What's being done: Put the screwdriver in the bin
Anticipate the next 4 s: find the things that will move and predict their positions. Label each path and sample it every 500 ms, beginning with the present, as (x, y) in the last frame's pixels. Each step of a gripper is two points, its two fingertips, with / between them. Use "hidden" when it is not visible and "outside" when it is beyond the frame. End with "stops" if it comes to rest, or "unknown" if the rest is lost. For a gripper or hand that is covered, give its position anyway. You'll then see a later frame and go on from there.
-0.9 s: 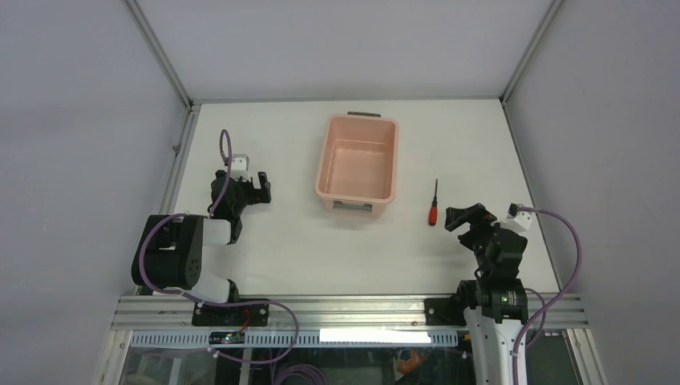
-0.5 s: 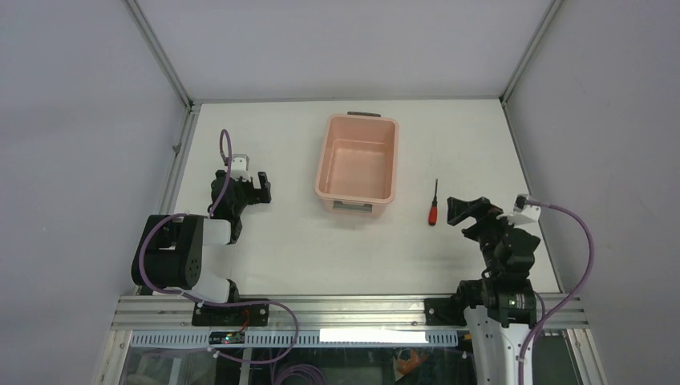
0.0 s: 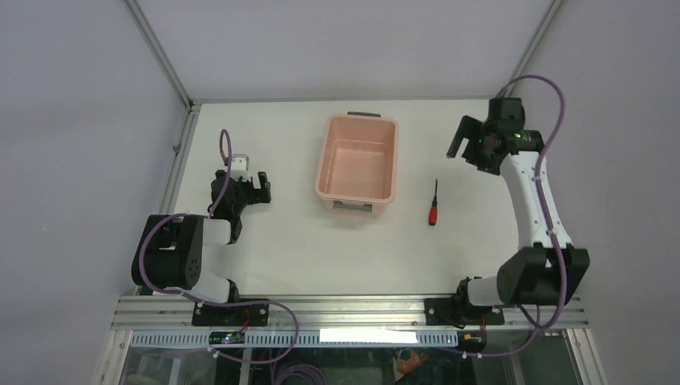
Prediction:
red-handled screwdriver: (433, 203) (433, 203) (431, 189) (391, 154) (360, 142) (358, 177) stops
robot's right gripper: (451, 154)/(479, 166) (431, 210)/(449, 215) (445, 185)/(446, 185) (422, 113)/(425, 114) (357, 153)/(360, 153) (356, 186)/(363, 186) (353, 173)/(366, 172) (387, 133)/(421, 135) (428, 190)/(457, 198)

